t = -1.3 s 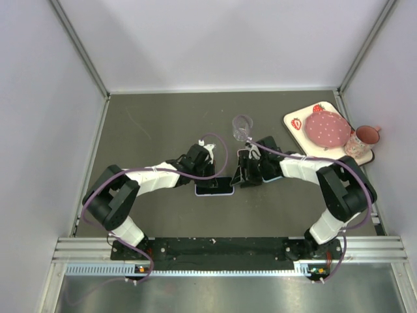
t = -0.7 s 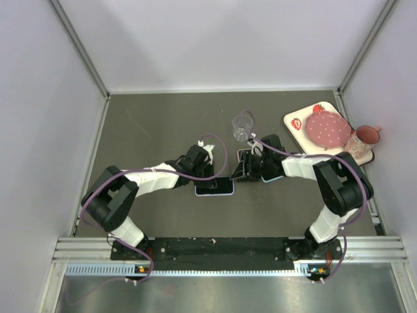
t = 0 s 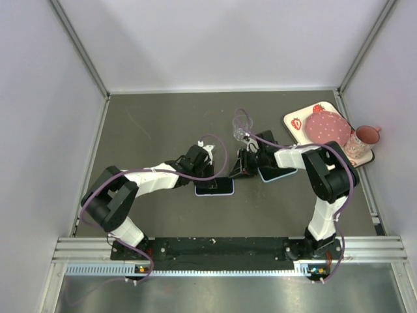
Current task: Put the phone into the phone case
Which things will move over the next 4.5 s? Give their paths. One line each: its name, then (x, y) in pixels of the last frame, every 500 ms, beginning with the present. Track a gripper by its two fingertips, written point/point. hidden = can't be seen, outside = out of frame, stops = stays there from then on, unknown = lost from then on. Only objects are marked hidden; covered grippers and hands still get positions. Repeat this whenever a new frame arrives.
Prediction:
robot's left gripper: (215, 187)/(215, 187) (215, 187)/(215, 187) (213, 186)/(213, 186) (213, 186)/(213, 186) (206, 187)/(206, 187) (195, 175)/(203, 177) (179, 167)/(197, 171) (181, 168)/(200, 172) (178, 165)/(198, 168) (170, 161)/(191, 164)
robot's right gripper: (229, 177)/(233, 178) (230, 178)/(232, 179) (231, 179)/(232, 179) (231, 177)/(232, 177) (235, 174)/(238, 174) (239, 165)/(253, 162) (240, 162)/(258, 158) (239, 164)/(258, 161) (240, 163)/(259, 161) (248, 153)/(267, 151)

